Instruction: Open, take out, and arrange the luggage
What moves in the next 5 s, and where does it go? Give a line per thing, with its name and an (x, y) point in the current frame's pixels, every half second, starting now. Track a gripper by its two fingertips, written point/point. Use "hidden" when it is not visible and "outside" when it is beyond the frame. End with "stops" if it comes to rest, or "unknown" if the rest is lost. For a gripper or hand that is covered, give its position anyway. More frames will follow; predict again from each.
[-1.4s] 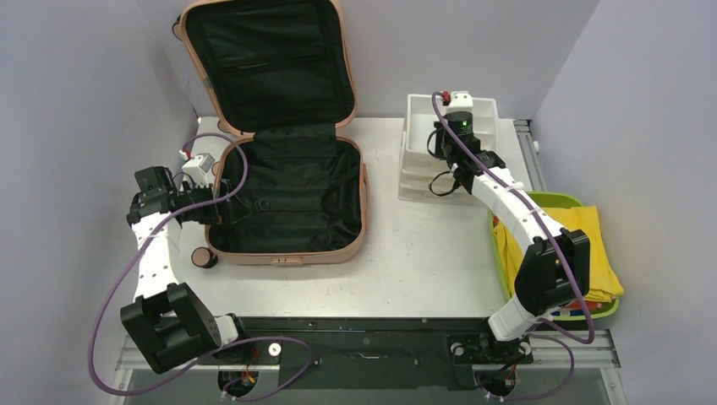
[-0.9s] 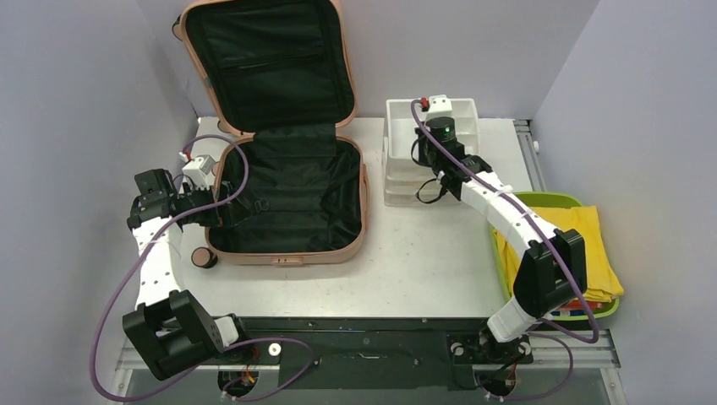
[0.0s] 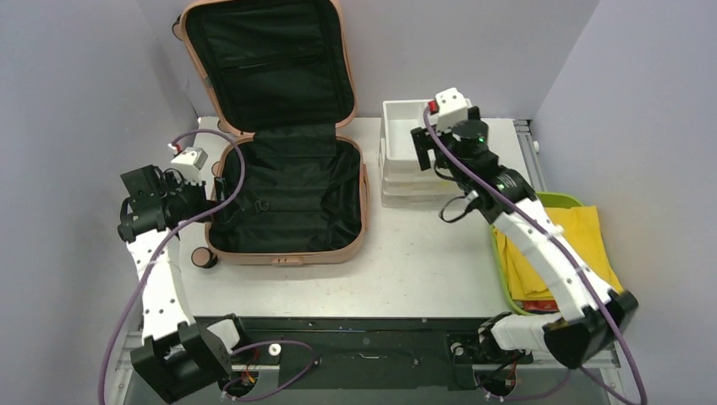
white drawer organizer: (429, 152) (429, 152) (429, 152) (429, 152) (429, 152) (431, 151) (446, 149) (492, 146) (503, 142) (514, 137) (519, 135)
left gripper: (221, 207)/(221, 179) (235, 259)/(238, 227) (245, 280)/(250, 249) (242, 261)/(241, 230) (250, 243)/(249, 210) stops
right gripper: (422, 169)/(466, 160) (473, 241)/(529, 231) (492, 254)/(558, 252) (481, 225)/(544, 220) (462, 152)/(503, 147) (474, 141)/(483, 140) (492, 139)/(501, 138) (537, 141)/(546, 142) (541, 132)/(551, 134) (546, 125)/(556, 126) (550, 126)/(584, 128)

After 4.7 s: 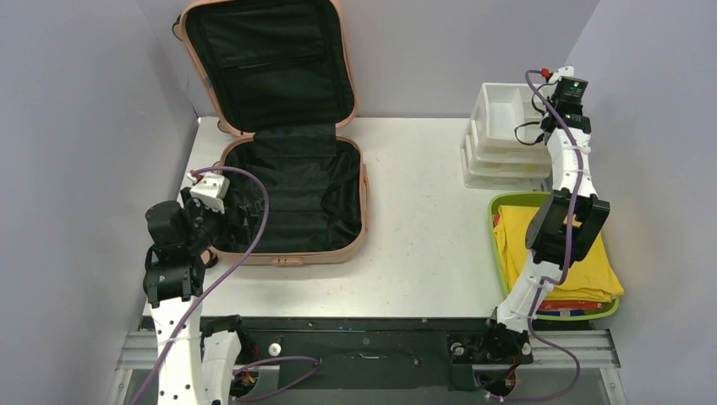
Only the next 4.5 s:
green plastic tray: (555, 256) (555, 256) (555, 256) (555, 256) (541, 244) (530, 237) (521, 233) stops
folded yellow cloth: (557, 253) (557, 253) (557, 253) (557, 253) (544, 240) (533, 234) (523, 229) stops
left gripper: (245, 244)/(244, 209) (244, 244)/(243, 209) (245, 246)/(244, 213) (245, 247)/(243, 214) (245, 247)/(243, 214) (245, 247)/(243, 214) (245, 247)/(243, 214) (244, 249)/(243, 215) (245, 268)/(249, 237) (247, 283)/(254, 254)
right gripper: (547, 124)/(557, 125) (552, 128)/(608, 131) (486, 219)/(523, 211) (482, 217)/(496, 215) (472, 207)/(484, 205) (462, 202)/(474, 200) (455, 195)/(467, 194) (462, 189)/(502, 185) (489, 229)/(552, 228) (507, 263)/(581, 266)

